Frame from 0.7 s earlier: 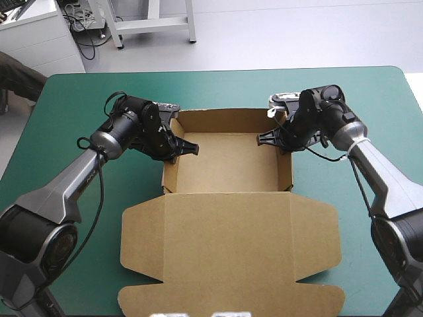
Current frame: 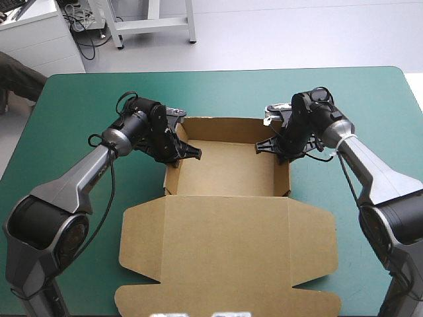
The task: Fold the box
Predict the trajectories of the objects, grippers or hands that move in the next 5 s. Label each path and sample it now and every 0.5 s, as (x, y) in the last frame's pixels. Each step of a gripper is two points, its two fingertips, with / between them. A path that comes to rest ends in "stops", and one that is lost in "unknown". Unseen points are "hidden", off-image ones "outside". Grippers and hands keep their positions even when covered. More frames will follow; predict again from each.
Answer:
brown cardboard box: (228, 227) (227, 226) (227, 225) (227, 225) (227, 225) (228, 226) (261, 216) (313, 188) (354, 183) (364, 189) (368, 187)
left gripper: (177, 166)/(173, 164) (181, 148)/(169, 145) (173, 141)/(156, 132) (132, 186)/(120, 162) (106, 280)/(94, 252) (104, 293)/(91, 264) (104, 293)/(91, 264) (102, 292)/(89, 263) stops
right gripper: (280, 164)/(284, 162) (275, 159)/(288, 154) (272, 154)/(293, 147) (273, 154)/(295, 148) (270, 160)/(297, 156) (275, 164)/(286, 162) (293, 138)/(297, 137) (361, 115)/(365, 115) outside outside (420, 125)/(422, 125)

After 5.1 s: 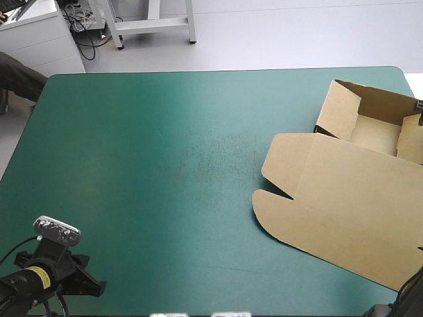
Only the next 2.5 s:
right gripper: (420, 125)/(422, 125) (419, 101)/(422, 102) (362, 129)/(373, 120) (316, 211)/(327, 194) (332, 275)/(339, 238) (330, 307)/(338, 264)

